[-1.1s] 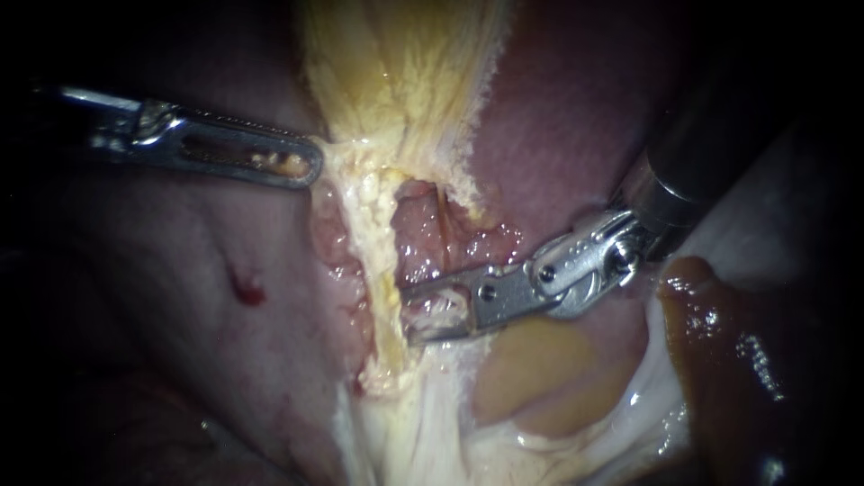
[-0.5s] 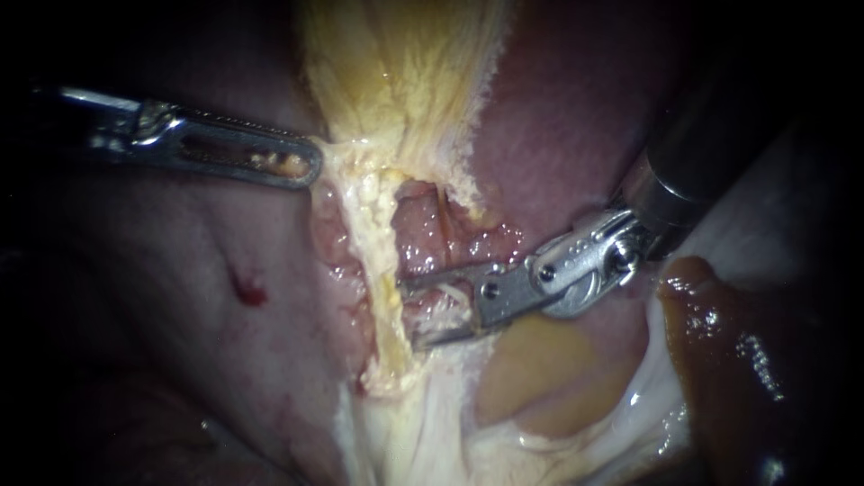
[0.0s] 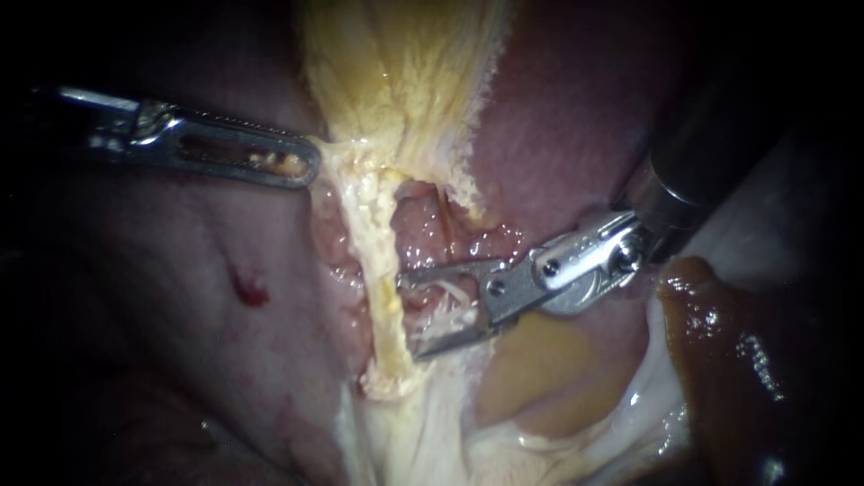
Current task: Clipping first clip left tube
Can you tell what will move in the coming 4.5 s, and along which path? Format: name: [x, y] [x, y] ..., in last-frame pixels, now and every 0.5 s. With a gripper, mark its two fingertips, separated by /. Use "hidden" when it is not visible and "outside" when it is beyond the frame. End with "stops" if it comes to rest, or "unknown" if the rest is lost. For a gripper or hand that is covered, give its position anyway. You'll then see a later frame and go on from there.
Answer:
white surgical clip: [440, 312] [429, 320] [408, 340] [389, 353] [382, 367] [382, 378] [384, 381] [384, 382] [372, 378] [377, 364]
right gripper: [396, 281]/[412, 356] [382, 290]/[391, 367] [362, 312]/[366, 394] [336, 324]/[346, 403] [327, 338]/[339, 417] [325, 348]/[338, 426] [327, 352]/[340, 430] [327, 357]/[339, 427] [320, 367]/[324, 403] [326, 360]/[330, 382]

